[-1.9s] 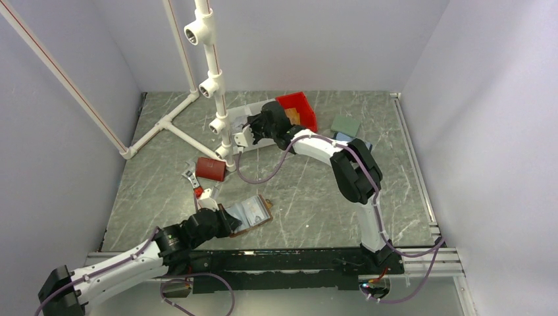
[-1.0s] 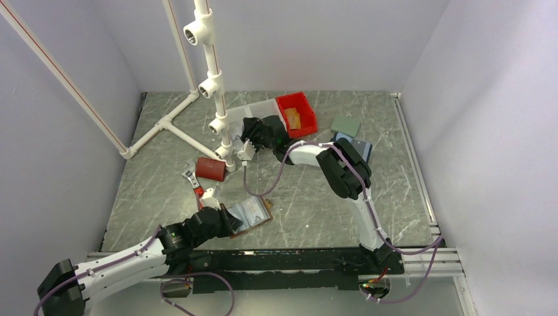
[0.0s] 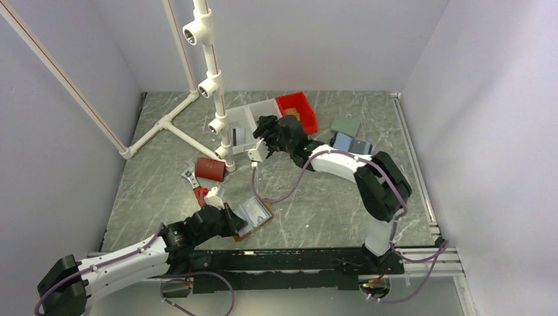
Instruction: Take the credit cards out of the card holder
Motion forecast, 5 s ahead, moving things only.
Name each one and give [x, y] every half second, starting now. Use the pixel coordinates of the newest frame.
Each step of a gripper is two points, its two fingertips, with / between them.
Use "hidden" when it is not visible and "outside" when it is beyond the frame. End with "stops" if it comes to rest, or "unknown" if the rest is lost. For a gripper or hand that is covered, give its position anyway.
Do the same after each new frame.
brown card holder: [249, 218] [265, 215] [281, 212] [290, 209] [285, 211] stops
silver patterned credit card: [257, 212] [271, 211] [285, 208] [295, 205] stops
robot's left gripper: [246, 222]/[246, 222] [258, 219]/[258, 219] [289, 208]/[289, 208] [287, 211]/[287, 211] [270, 214]/[270, 214] [252, 206]/[260, 206] [276, 199]/[283, 198] [281, 199]/[288, 196] [276, 204]/[283, 199] [273, 208]/[280, 204] [274, 207]/[281, 204]
robot's right gripper: [264, 131]/[259, 119] [282, 164]/[282, 146] [303, 179]/[307, 162] [303, 186]/[305, 170] [293, 199]/[293, 186] [289, 202]/[290, 198] [293, 191]/[293, 191] [293, 189]/[293, 189] [293, 189]/[293, 189] [292, 191]/[292, 191] [290, 195]/[290, 195]

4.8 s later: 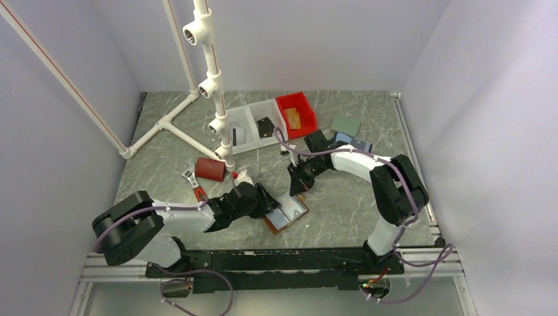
brown card holder: [285, 213] [285, 213] [285, 214] [284, 214] [284, 214] [283, 216] [282, 216] [279, 217] [275, 217] stops
silver patterned credit card: [293, 209] [293, 209] [293, 209] [292, 210] [292, 210] [291, 211] [290, 212] [286, 214] [282, 214] stops
robot's right gripper: [290, 194]/[290, 194] [291, 196]/[291, 196] [291, 198]/[291, 198] [292, 197]/[292, 197] [291, 198]/[291, 198] [288, 199]/[288, 199] [287, 202]/[288, 201] [285, 206]/[286, 204] [284, 207]/[285, 202] [285, 207]/[286, 205] [285, 208]/[285, 207]

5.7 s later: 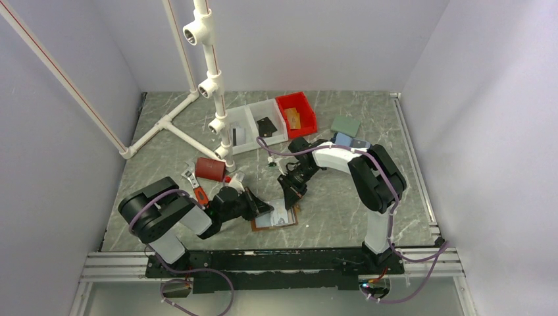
silver patterned credit card: [279, 215] [278, 216] [277, 218] [275, 219] [274, 220] [274, 219] [275, 218] [273, 219] [267, 219] [256, 217] [256, 216]
robot's left gripper: [273, 208]/[273, 208] [270, 212]/[270, 212] [266, 215]/[266, 215] [263, 216]/[263, 216] [264, 217]/[267, 215] [269, 214]/[270, 214] [271, 214]/[271, 214] [270, 213]/[270, 213] [262, 213]/[262, 213] [251, 212]/[251, 212] [252, 212]/[252, 212]

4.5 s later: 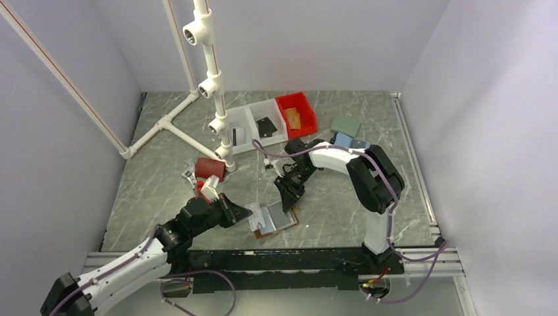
silver patterned credit card: [255, 216] [256, 216] [261, 212] [267, 207] [273, 203] [274, 201] [276, 197] [277, 181] [264, 141] [249, 128] [240, 125]
robot's left gripper: [251, 212]/[251, 212] [252, 212]/[252, 212] [257, 208]/[257, 208] [262, 202]/[262, 202] [269, 198]/[269, 198] [270, 195]/[270, 195] [260, 194]/[266, 195] [239, 196]/[251, 196] [221, 206]/[236, 202] [216, 210]/[232, 206] [216, 210]/[232, 206]
robot's right gripper: [284, 211]/[285, 209] [283, 205]/[284, 199] [284, 203]/[284, 197] [282, 204]/[281, 198] [280, 204]/[279, 199] [279, 202]/[279, 202] [280, 202]/[280, 202] [286, 192]/[286, 192] [269, 146]/[269, 146] [246, 122]/[246, 122] [240, 128]/[240, 128]

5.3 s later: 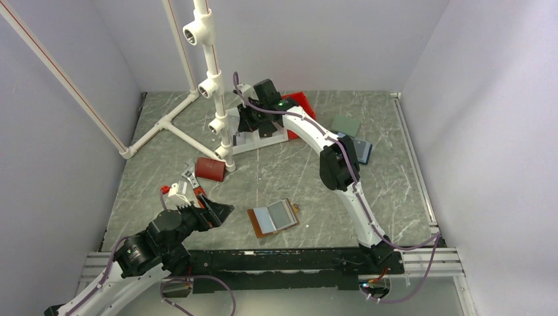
robot's left gripper: [216, 210]/[232, 206] [217, 210]/[233, 206] [226, 210]/[241, 206] [243, 210]/[257, 207] [252, 209]/[269, 208] [254, 209]/[271, 208] [255, 211]/[271, 209] [264, 208]/[277, 207] [267, 211]/[280, 209] [270, 213]/[284, 211] [269, 215]/[285, 212]
robot's right gripper: [240, 130]/[240, 130] [242, 129]/[246, 126] [244, 125]/[248, 121] [272, 148]/[276, 138] [308, 180]/[313, 167] [318, 175]/[324, 162] [304, 187]/[307, 176] [293, 194]/[296, 187] [290, 194]/[291, 192] [290, 196]/[290, 196] [287, 199]/[287, 199]

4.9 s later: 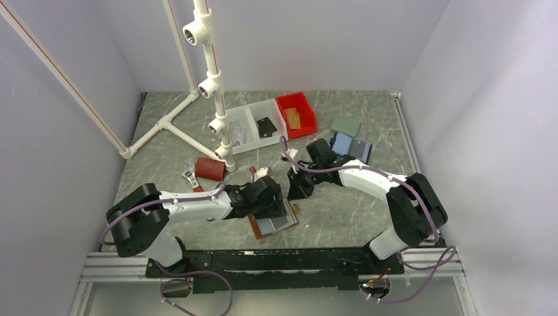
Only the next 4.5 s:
robot's left gripper: [269, 215]/[285, 212] [267, 215]/[283, 213] [265, 216]/[280, 213] [265, 216]/[279, 213] [267, 215]/[281, 213] [264, 218]/[278, 215] [262, 217]/[272, 215] [260, 217]/[267, 215] [257, 219]/[261, 218] [257, 219]/[257, 219]
robot's right gripper: [288, 199]/[288, 198] [286, 201]/[286, 200] [284, 203]/[285, 203] [280, 209]/[280, 208] [274, 214]/[274, 213] [272, 216]/[272, 215] stops

